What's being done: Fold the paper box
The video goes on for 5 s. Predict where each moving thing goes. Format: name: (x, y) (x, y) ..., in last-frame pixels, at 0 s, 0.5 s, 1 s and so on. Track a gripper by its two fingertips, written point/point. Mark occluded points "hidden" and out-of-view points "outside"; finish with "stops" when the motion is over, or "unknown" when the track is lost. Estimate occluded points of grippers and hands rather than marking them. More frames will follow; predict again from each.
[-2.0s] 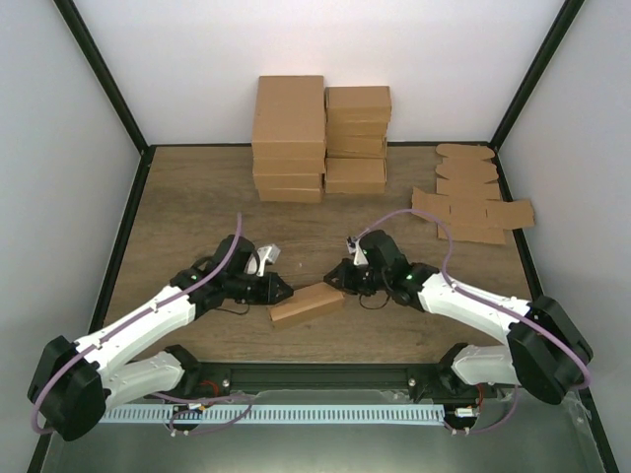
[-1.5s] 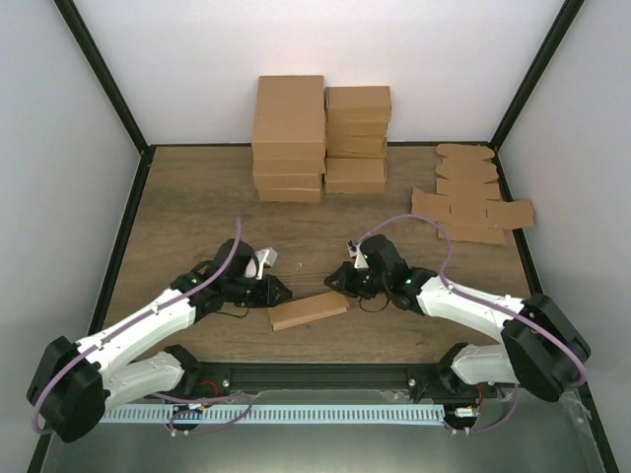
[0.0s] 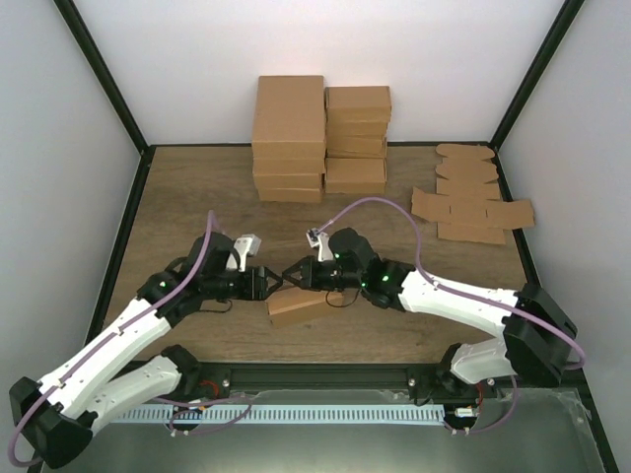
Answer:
robot's left gripper: (267, 281)/(282, 282) (269, 287)/(282, 286) (276, 295)/(286, 293) (277, 298)/(286, 296) (278, 298)/(285, 297) (284, 308)/(284, 308) (281, 298)/(281, 298) (271, 307)/(271, 307) (272, 308)/(272, 308) (274, 313)/(274, 313) (278, 294)/(278, 294)
robot's right gripper: (283, 274)/(284, 274) (279, 273)/(280, 273) (286, 278)/(286, 278) (289, 284)/(289, 285) (288, 285)/(288, 285) (289, 287)/(289, 287) (289, 287)/(289, 288) (289, 288)/(290, 288) (290, 289)/(291, 289) (291, 288)/(291, 288) (303, 262)/(303, 262)

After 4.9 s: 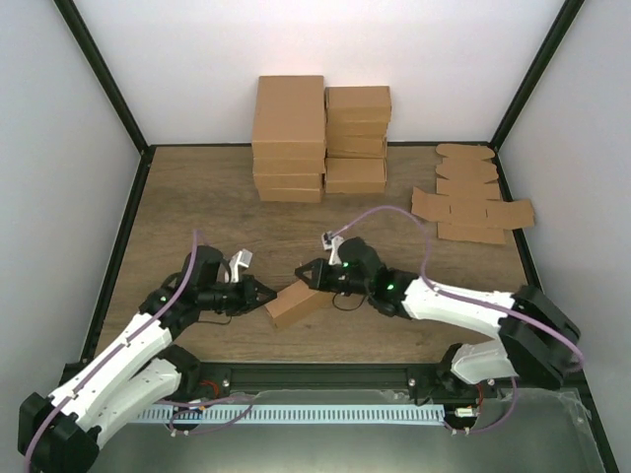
robot's left gripper: (276, 296)/(276, 296) (293, 298)/(293, 298) (293, 303)/(293, 303) (294, 304)/(294, 304) (294, 305)/(294, 305) (277, 282)/(302, 286) (281, 285)/(311, 301) (288, 284)/(315, 309) (291, 280)/(315, 303) (294, 274)/(321, 299) (297, 279)/(320, 298)
robot's right gripper: (297, 270)/(297, 270) (322, 259)/(322, 259) (319, 261)/(319, 261) (321, 272)/(321, 273) (321, 272)/(321, 272) (323, 268)/(323, 268) (334, 254)/(345, 255) (339, 256)/(358, 256) (342, 257)/(360, 257) (342, 259)/(361, 259) (342, 263)/(362, 264)

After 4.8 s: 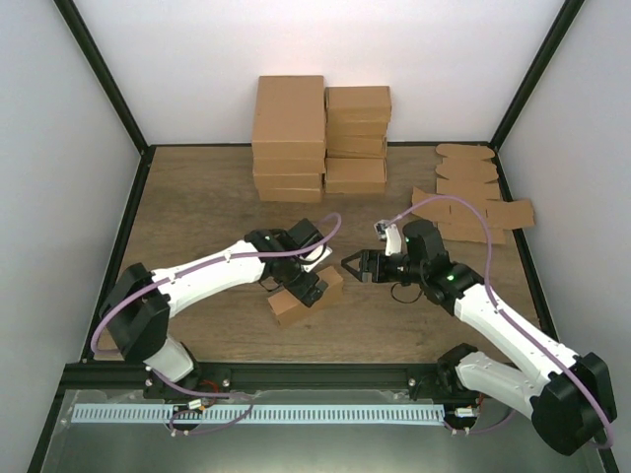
small brown cardboard box: (306, 297) (306, 298) (302, 282) (305, 260) (308, 241) (310, 243) (313, 245) (316, 246) (333, 219) (351, 191) (368, 163)
robot's left gripper: (294, 275)/(319, 296) (301, 286)/(318, 301) (298, 269)/(313, 284) (300, 241)/(315, 260) (306, 239)/(318, 258) (311, 243)/(321, 261) (314, 245)/(323, 263) (310, 241)/(326, 272) (269, 227)/(307, 261) (268, 235)/(305, 268) (277, 241)/(312, 273)
robot's right gripper: (343, 262)/(361, 262) (341, 263)/(362, 264) (347, 239)/(372, 246) (352, 214)/(374, 241) (344, 228)/(360, 260) (342, 228)/(356, 258) (342, 229)/(354, 255) (345, 233)/(354, 251) (368, 201)/(375, 213) (398, 190)/(404, 199) (395, 163)/(400, 171)

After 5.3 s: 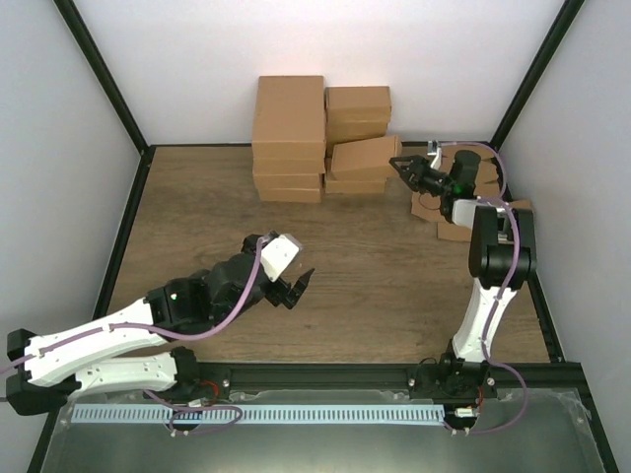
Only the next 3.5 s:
small brown cardboard box: (366, 159) (360, 159) (359, 162) (354, 166) stops
robot's left gripper: (280, 239)/(314, 270) (279, 235)/(313, 264) (276, 232)/(310, 261) (278, 233)/(311, 262) (266, 228)/(301, 250) (243, 227)/(279, 233) (198, 234)/(235, 226) (181, 231)/(218, 222)
robot's right gripper: (392, 160)/(396, 168) (383, 158)/(386, 165) (381, 147)/(393, 162) (367, 152)/(385, 163) (373, 154)/(397, 165) (389, 181)/(418, 183) (407, 225)/(438, 230) (409, 229)/(441, 237)

